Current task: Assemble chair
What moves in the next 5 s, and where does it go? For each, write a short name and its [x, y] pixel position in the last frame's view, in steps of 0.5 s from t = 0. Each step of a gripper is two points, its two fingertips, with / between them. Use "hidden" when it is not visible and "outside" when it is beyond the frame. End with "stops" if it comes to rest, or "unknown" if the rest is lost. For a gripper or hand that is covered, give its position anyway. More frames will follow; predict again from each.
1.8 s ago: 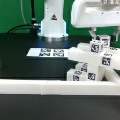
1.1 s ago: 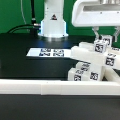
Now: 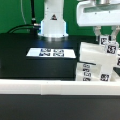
gripper: [102, 41]/[110, 42] [103, 42]/[108, 42] [100, 41]/[113, 42] [97, 41]/[118, 41] [93, 41]/[115, 41] [95, 42]/[111, 41] [99, 42]/[108, 41] [99, 41]/[109, 42] [100, 41]/[110, 42] [102, 41]/[110, 42] [104, 40]/[109, 42]

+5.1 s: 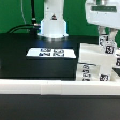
gripper: [104, 40]/[110, 42] [97, 40]/[114, 42] [92, 41]/[114, 42] [91, 41]/[113, 41] [97, 41]/[107, 41] [98, 41]/[107, 41] [99, 41]/[108, 42] [101, 41]/[108, 42] [102, 41]/[108, 42] [96, 40]/[115, 42] [93, 41]/[116, 42]

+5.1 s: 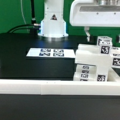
gripper: [93, 41]/[115, 42] [94, 42]/[115, 41] [100, 42]/[109, 41] [100, 41]/[110, 42] [100, 41]/[110, 42] [101, 41]/[110, 42] [102, 40]/[110, 43] [97, 40]/[116, 43] [93, 40]/[116, 42] [95, 41]/[116, 41] [97, 41]/[113, 40]

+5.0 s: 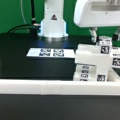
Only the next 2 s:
white chair assembly: [100, 63] [100, 62] [100, 63] [98, 63] [96, 62]
gripper: [97, 41]/[113, 40] [101, 41]/[110, 41] [101, 41]/[110, 41] [100, 41]/[110, 42] [101, 41]/[109, 42]

